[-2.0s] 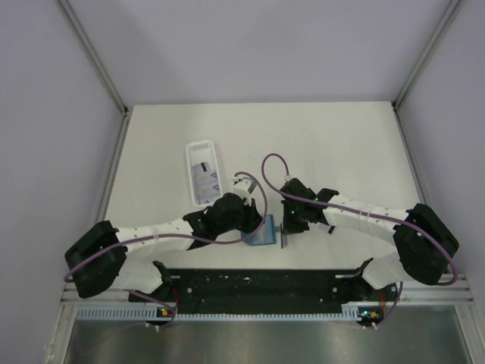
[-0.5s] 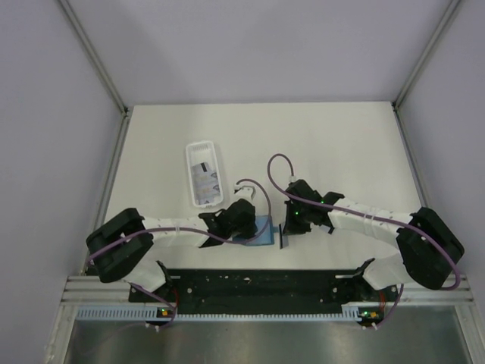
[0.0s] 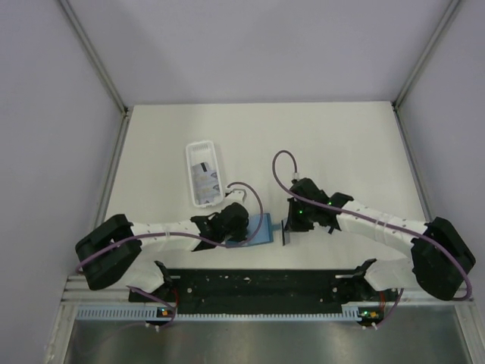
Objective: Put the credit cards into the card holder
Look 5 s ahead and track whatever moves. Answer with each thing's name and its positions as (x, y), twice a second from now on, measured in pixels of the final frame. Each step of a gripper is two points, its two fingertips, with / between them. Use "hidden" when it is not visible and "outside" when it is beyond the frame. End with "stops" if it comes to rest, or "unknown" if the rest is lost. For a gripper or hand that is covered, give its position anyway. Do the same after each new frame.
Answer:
blue card holder: (250, 231) (249, 231) (249, 231) (245, 231) (243, 231) (241, 231) (240, 231) (243, 230) (246, 230) stops
grey card with black stripe: (286, 233) (271, 225) (266, 231) (261, 233) (251, 229) (243, 228) (236, 229) (237, 230) (244, 230) stops
robot's left gripper: (245, 231)/(245, 231) (245, 231)/(245, 231) (244, 232)/(244, 232) (242, 231)/(242, 231) (238, 223)/(238, 223) (222, 211)/(222, 211) (219, 224)/(219, 224) (223, 229)/(223, 229) stops
robot's right gripper: (286, 229)/(286, 229) (270, 222)/(270, 222) (264, 228)/(264, 228) (257, 230)/(257, 230) (251, 227)/(251, 227) (235, 222)/(235, 222) (231, 227)/(231, 227) (231, 226)/(231, 226) (246, 226)/(246, 226) stops

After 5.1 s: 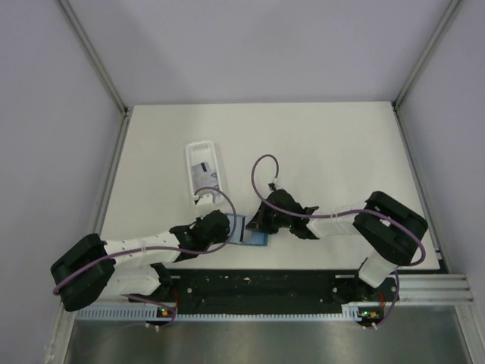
blue card holder: (247, 230) (247, 230) (246, 230) (246, 230) (246, 230) (247, 230) (247, 230) (254, 230) (262, 230) stops
grey card with black stripe: (246, 231) (245, 230) (243, 230) (243, 230) (242, 230) (242, 230) (242, 230) (249, 230) (256, 230) (261, 230) (261, 230)
robot's left gripper: (226, 230)/(226, 230) (226, 231)/(226, 231) (225, 231)/(225, 231) (216, 233)/(224, 231) (221, 234)/(221, 234) (222, 235)/(222, 235) (222, 236)/(222, 236) (224, 238)/(224, 238) (225, 239)/(225, 239) (226, 238)/(226, 238) (228, 236)/(228, 236)
robot's right gripper: (246, 227)/(246, 227) (245, 227)/(245, 227) (243, 227)/(243, 227) (242, 227)/(242, 227) (242, 227)/(242, 227) (241, 228)/(241, 228) (241, 228)/(242, 228) (241, 227)/(246, 228) (251, 227)/(260, 228) (257, 228)/(269, 227) (259, 229)/(270, 228)

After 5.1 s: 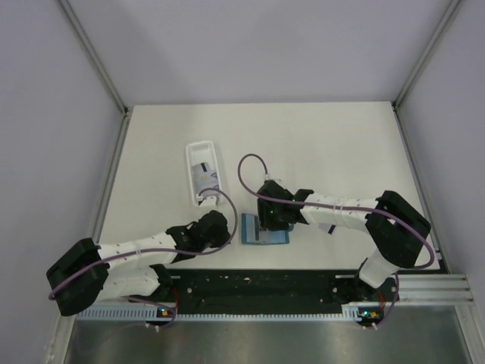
blue card holder: (265, 229) (261, 228) (257, 227) (254, 228) stops
grey card with black stripe: (261, 230) (257, 229) (253, 228) (249, 228) (246, 228) (246, 228) (246, 228) (247, 228) (247, 228) (244, 231) (242, 233)
robot's left gripper: (228, 235)/(228, 235) (234, 232)/(234, 232) (236, 231)/(236, 231) (236, 231)/(236, 231) (229, 233)/(229, 233) (223, 218)/(223, 218) (248, 216)/(248, 216) (256, 224)/(256, 224) (256, 229)/(256, 229) (244, 227)/(244, 227) (237, 226)/(237, 226)
robot's right gripper: (259, 229)/(270, 229) (254, 229)/(264, 229) (252, 229)/(259, 228) (248, 228)/(250, 228) (253, 227)/(256, 227) (264, 229)/(265, 229) stops

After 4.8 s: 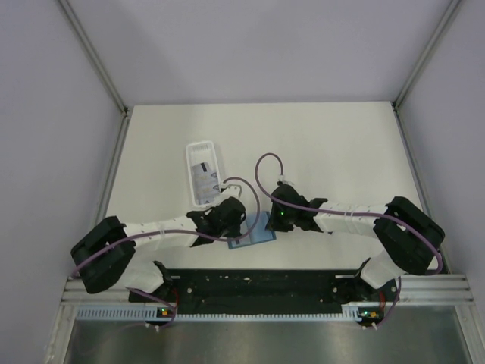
robot's left gripper: (238, 227)/(238, 227) (243, 223)/(243, 223) (250, 230)/(250, 230) (251, 229)/(251, 229) (249, 229)/(249, 229) (246, 229)/(246, 229) (248, 227)/(248, 227) (251, 221)/(251, 221) (246, 224)/(246, 224) (244, 224)/(244, 224) (242, 225)/(242, 225)
robot's right gripper: (267, 227)/(267, 227) (267, 227)/(267, 227) (267, 227)/(267, 227) (267, 227)/(267, 227) (268, 228)/(268, 228) (268, 228)/(268, 228) (269, 222)/(270, 222) (319, 206)/(324, 208) (332, 213)/(340, 216) (329, 201)/(340, 204) (329, 202)/(338, 205)

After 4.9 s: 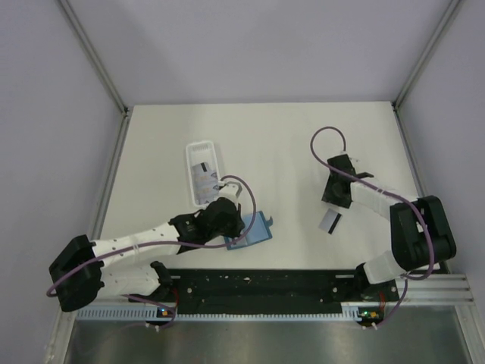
grey card with black stripe: (330, 221) (327, 224) (324, 238) (323, 252) (323, 259) (323, 259) (323, 260) (323, 260) (321, 261) (313, 263) (307, 263)
robot's left gripper: (243, 225)/(243, 225) (241, 226)/(241, 226) (240, 227)/(240, 227) (239, 229)/(239, 229) (239, 229)/(239, 229) (273, 228)/(275, 230) (325, 258)/(328, 261) (342, 260)/(343, 261) (335, 257)/(335, 257) (320, 254)/(320, 254) (312, 251)/(312, 251)
robot's right gripper: (328, 201)/(338, 204) (326, 210)/(335, 213) (321, 223)/(329, 225) (322, 238)/(330, 240) (323, 243)/(332, 246) (330, 209)/(341, 215) (346, 200)/(357, 207) (350, 202)/(360, 209) stops

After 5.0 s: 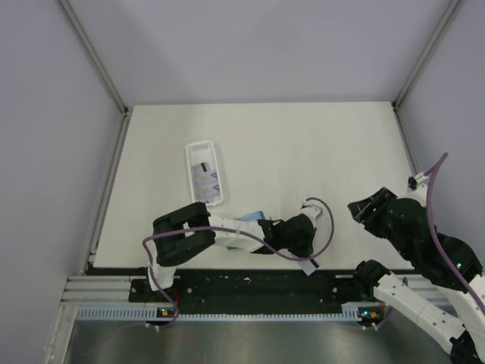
grey card with black stripe: (307, 263) (301, 262) (301, 262) (299, 262) (299, 262) (299, 262) (299, 261) (298, 257) (297, 240) (294, 206) (287, 174)
robot's left gripper: (311, 251)/(311, 251) (293, 235)/(293, 235) (279, 239)/(279, 239) (281, 246)/(281, 246) (285, 249)/(285, 249) (286, 249)/(286, 249) (287, 252)/(287, 252) (285, 247)/(285, 247) (281, 249)/(281, 249) (256, 207)/(273, 210) (253, 191)/(265, 195)
robot's right gripper: (350, 204)/(361, 211) (321, 230)/(334, 235) (309, 259)/(321, 265) (301, 260)/(313, 267) (303, 265)/(314, 271) (300, 266)/(310, 273) (297, 265)/(306, 272) (301, 262)/(303, 264) (305, 257)/(305, 257) (311, 220)/(311, 220) (290, 185)/(290, 185)

